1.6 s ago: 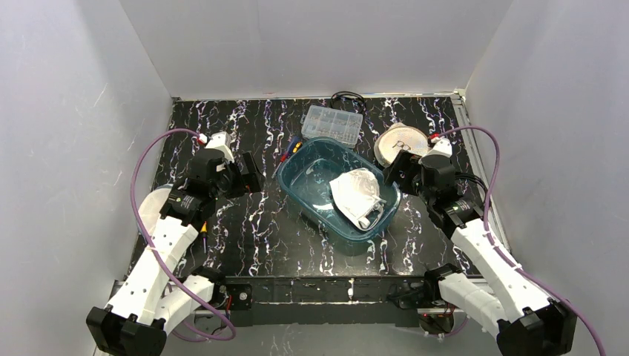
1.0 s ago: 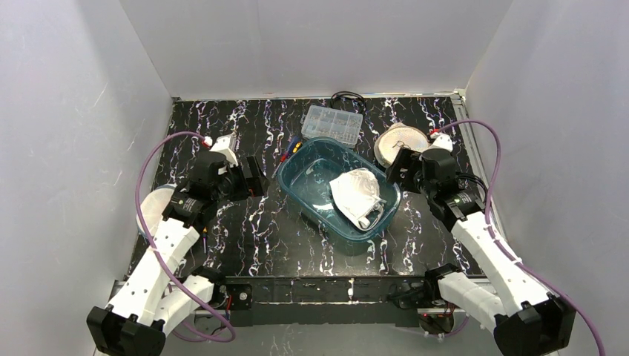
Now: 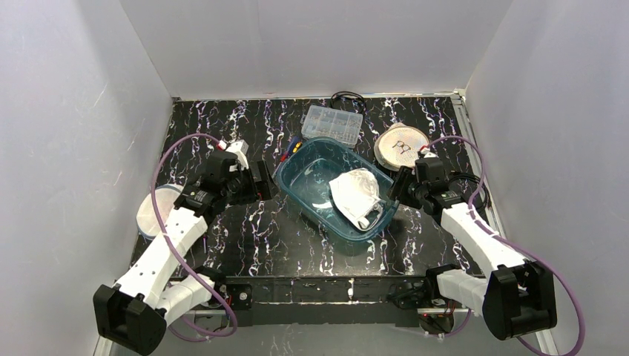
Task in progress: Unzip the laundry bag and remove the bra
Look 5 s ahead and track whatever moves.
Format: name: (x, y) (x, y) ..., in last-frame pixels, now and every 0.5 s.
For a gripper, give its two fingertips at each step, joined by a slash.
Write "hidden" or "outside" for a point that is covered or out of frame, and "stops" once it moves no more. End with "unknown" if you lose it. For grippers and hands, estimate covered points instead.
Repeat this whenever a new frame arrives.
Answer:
teal plastic bin: (336, 190) (330, 193) (325, 196) (324, 197) (324, 206) (292, 174) (249, 137) (231, 124) (241, 122) (252, 123) (252, 123)
white bra: (356, 198) (348, 201) (341, 204) (338, 205) (337, 219) (310, 185) (269, 138) (250, 119) (259, 115) (269, 116) (269, 116)
yellow and black screwdriver: (290, 159) (290, 159) (290, 159) (290, 159) (290, 159) (290, 159) (288, 160) (288, 160) (293, 162) (303, 166) (304, 167)
robot's left gripper: (253, 195)/(279, 190) (261, 208)/(284, 197) (266, 216)/(283, 205) (268, 214)/(281, 205) (275, 205)/(278, 203) (251, 176)/(253, 174) (222, 147)/(222, 144) (208, 145)/(208, 142) (231, 146)/(230, 143) (232, 171)/(235, 146) (235, 150)/(259, 133)
robot's right gripper: (386, 193)/(400, 197) (382, 202)/(388, 205) (375, 206)/(380, 208) (371, 207)/(379, 211) (367, 204)/(383, 212) (371, 190)/(388, 196) (373, 195)/(390, 200) (371, 203)/(388, 208) (369, 202)/(387, 207) (370, 201)/(388, 205) (375, 181)/(400, 187)

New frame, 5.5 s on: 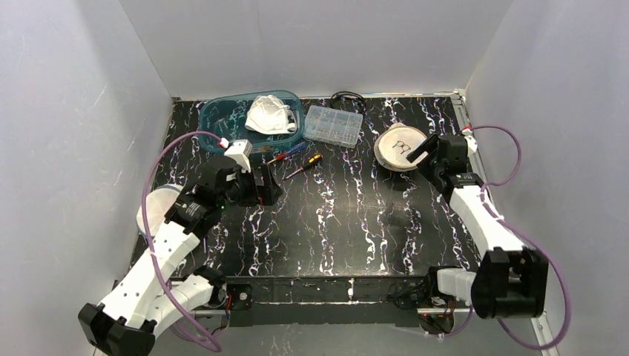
round mesh laundry bag with bra symbol: (402, 148) (401, 147) (399, 146) (391, 150) (364, 173) (328, 208) (326, 211) (327, 211) (327, 211) (323, 210) (315, 209)
robot's left gripper: (254, 190)/(282, 190) (257, 190)/(284, 191) (259, 189)/(284, 190) (258, 189)/(283, 189) (257, 189)/(282, 190) (272, 208)/(292, 206) (286, 216)/(301, 209) (297, 217)/(310, 208) (307, 216)/(312, 213) (309, 214)/(310, 214) (299, 200)/(300, 199)
robot's right gripper: (410, 155)/(427, 172) (403, 154)/(419, 170) (400, 155)/(407, 162) (404, 154)/(404, 154) (359, 169)/(359, 169) (339, 212)/(339, 212) (340, 215)/(340, 215) (340, 216)/(340, 216) (339, 217)/(339, 217) (336, 210)/(350, 215) (344, 195)/(367, 190)

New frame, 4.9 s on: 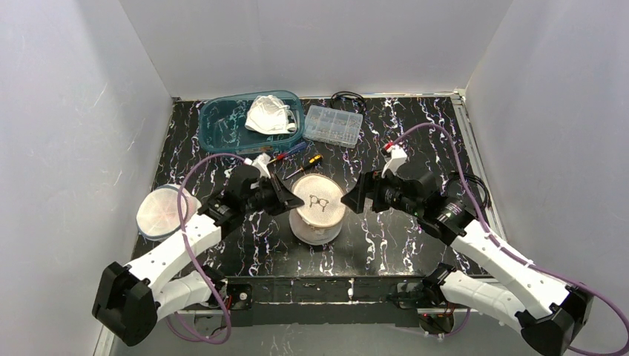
round mesh laundry bag with bra symbol: (317, 208) (296, 209) (288, 210) (286, 210) (285, 210) (283, 210) (283, 208) (283, 207) (284, 206) (287, 196) (288, 195)
robot's left gripper: (302, 202)/(303, 201) (283, 204)/(283, 203) (280, 198)/(281, 197) (278, 198)/(279, 196) (278, 197)/(279, 196) (277, 194)/(278, 193) (277, 192)/(278, 191) (277, 192)/(278, 191) (278, 190)/(278, 189) (280, 180)/(280, 179) (280, 178)/(281, 177)
robot's right gripper: (342, 198)/(365, 193) (328, 201)/(344, 199) (306, 221)/(318, 213) (298, 219)/(310, 213) (294, 218)/(306, 212) (292, 215)/(302, 211) (292, 216)/(302, 212) (290, 214)/(299, 211) (289, 211)/(297, 207) (289, 210)/(296, 205) (292, 204)/(297, 197)

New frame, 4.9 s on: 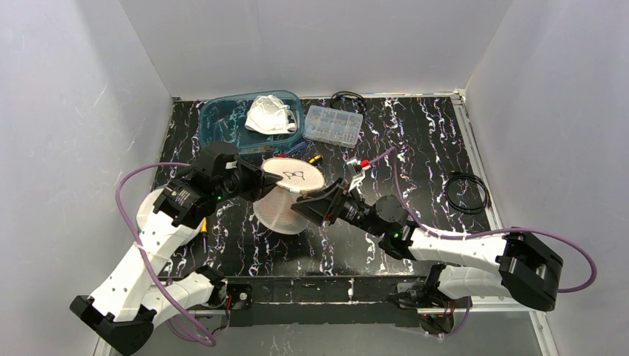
round mesh laundry bag with bra symbol: (288, 196) (287, 194) (285, 192) (284, 192) (283, 193) (284, 193) (290, 195) (316, 202) (326, 206) (330, 210) (330, 211)
robot's left gripper: (280, 178)/(281, 177) (278, 177)/(279, 176) (275, 175)/(276, 173) (275, 175)/(275, 173) (275, 175)/(275, 173) (275, 176)/(275, 174) (279, 176)/(280, 175) (308, 192)/(309, 191) (314, 194)/(327, 185) (293, 214)/(309, 202) (307, 220)/(318, 210)
robot's right gripper: (292, 204)/(297, 198) (292, 201)/(297, 195) (293, 198)/(296, 192) (294, 198)/(297, 193) (295, 196)/(296, 193) (298, 194)/(299, 194) (308, 198)/(308, 197) (329, 216)/(329, 216) (338, 222)/(338, 222) (327, 223)/(328, 223) (323, 226)/(323, 226)

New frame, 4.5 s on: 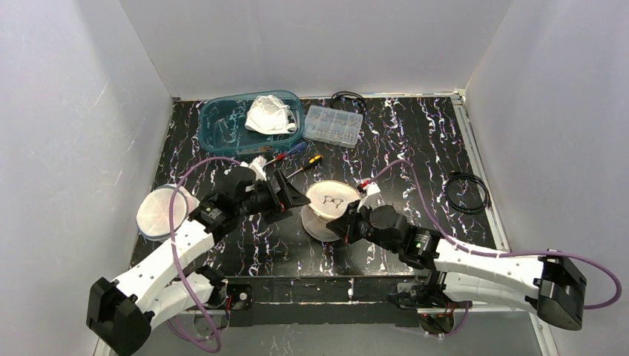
robot's left gripper: (293, 212)/(310, 200) (306, 220)/(318, 209) (314, 215)/(319, 211) (316, 210)/(317, 210) (320, 209)/(321, 208) (323, 202)/(324, 202) (314, 201)/(331, 197) (297, 214)/(312, 205) (307, 216)/(318, 208) (313, 213)/(314, 213) (314, 213)/(315, 213)
robot's right gripper: (328, 223)/(328, 223) (323, 226)/(323, 226) (321, 227)/(321, 227) (326, 229)/(326, 229) (340, 231)/(340, 231) (336, 231)/(336, 231) (324, 225)/(324, 225) (320, 226)/(320, 226) (316, 229)/(316, 228) (315, 230)/(315, 230) (326, 229)/(327, 229)

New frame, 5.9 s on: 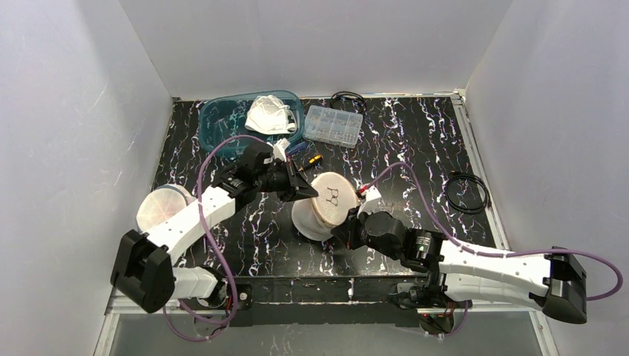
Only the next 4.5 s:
robot's left gripper: (317, 194)/(318, 194) (292, 205)/(311, 196) (286, 224)/(302, 211) (297, 217)/(301, 212) (300, 215)/(301, 214) (303, 212)/(304, 212) (317, 196)/(319, 195) (286, 222)/(306, 210) (294, 225)/(308, 214) (302, 220)/(306, 216)
robot's right gripper: (333, 229)/(333, 229) (322, 231)/(322, 230) (311, 231)/(311, 231) (308, 232)/(308, 232) (314, 229)/(315, 229) (332, 230)/(332, 230) (326, 231)/(326, 230) (319, 231)/(320, 231) (313, 233)/(313, 233) (311, 234)/(311, 234)

